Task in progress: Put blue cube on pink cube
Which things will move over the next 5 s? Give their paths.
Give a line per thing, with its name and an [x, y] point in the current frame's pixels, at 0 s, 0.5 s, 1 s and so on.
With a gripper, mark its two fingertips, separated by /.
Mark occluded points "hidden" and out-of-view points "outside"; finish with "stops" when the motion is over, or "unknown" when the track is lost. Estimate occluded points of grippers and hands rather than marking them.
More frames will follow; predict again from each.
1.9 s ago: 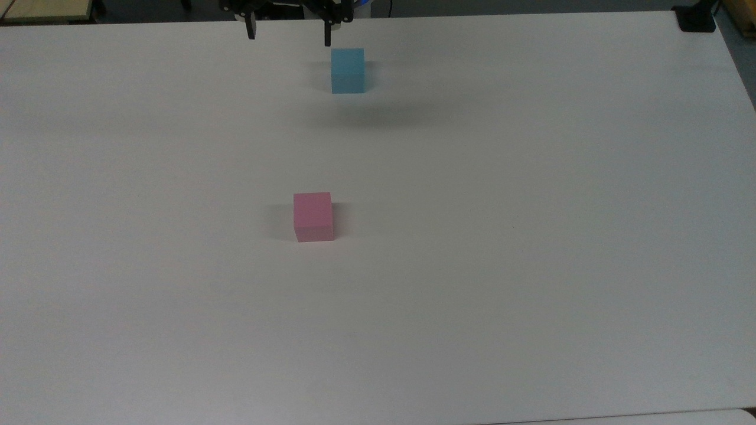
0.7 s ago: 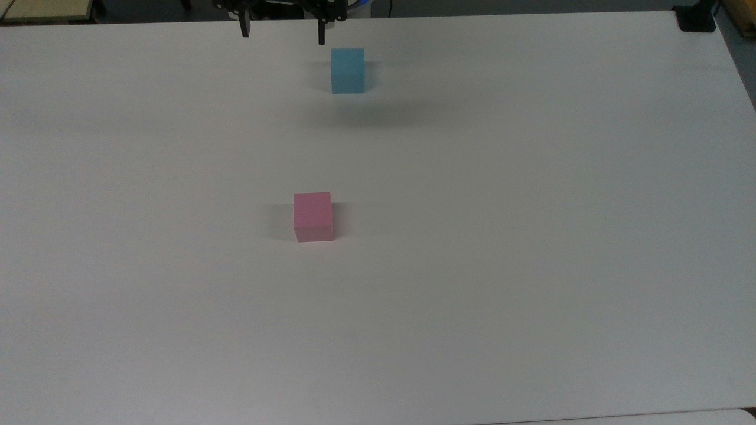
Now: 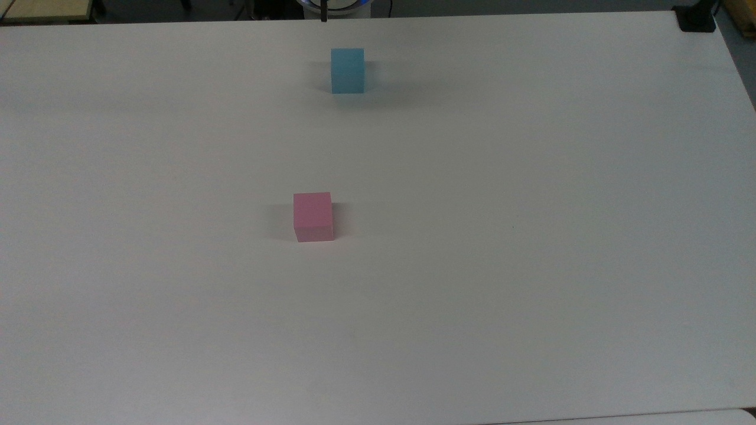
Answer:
black two-finger gripper: [249, 14]/[324, 21] outside outside outside outside outside outside [313, 49]/[365, 46] [323, 64]/[372, 60] [328, 70]/[370, 66] [332, 75]/[370, 71]

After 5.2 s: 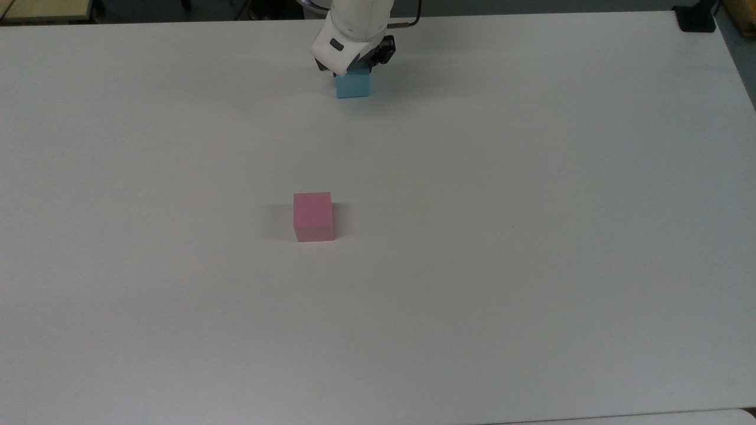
blue cube: [352, 76] [357, 53] [363, 33] [349, 51] [309, 116] [293, 155] [299, 176] [303, 190] [309, 193] [310, 194] [311, 200]
black two-finger gripper: [334, 77]/[371, 72] [337, 53]/[378, 47] [340, 31]/[386, 24] [326, 48]/[374, 44] [285, 112]/[333, 114] [268, 152]/[316, 154] [275, 174]/[321, 174] [280, 188]/[326, 187] [286, 190]/[331, 189] [286, 192]/[333, 190] [277, 195]/[339, 192]

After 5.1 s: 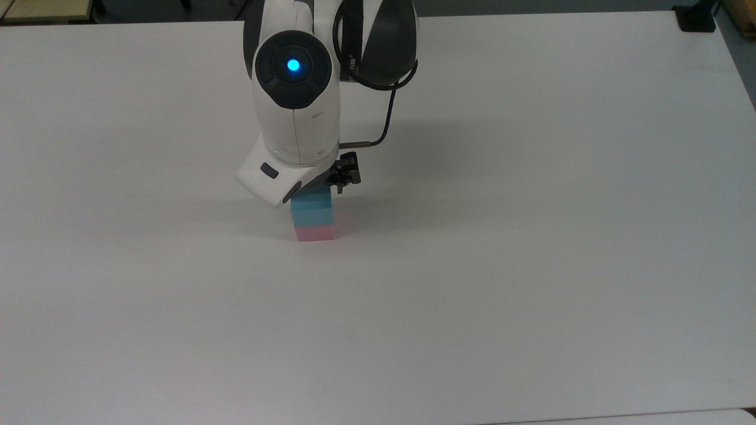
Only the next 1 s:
black two-finger gripper: [275, 196]/[340, 192] [267, 164]/[336, 159] [253, 63]/[331, 67]

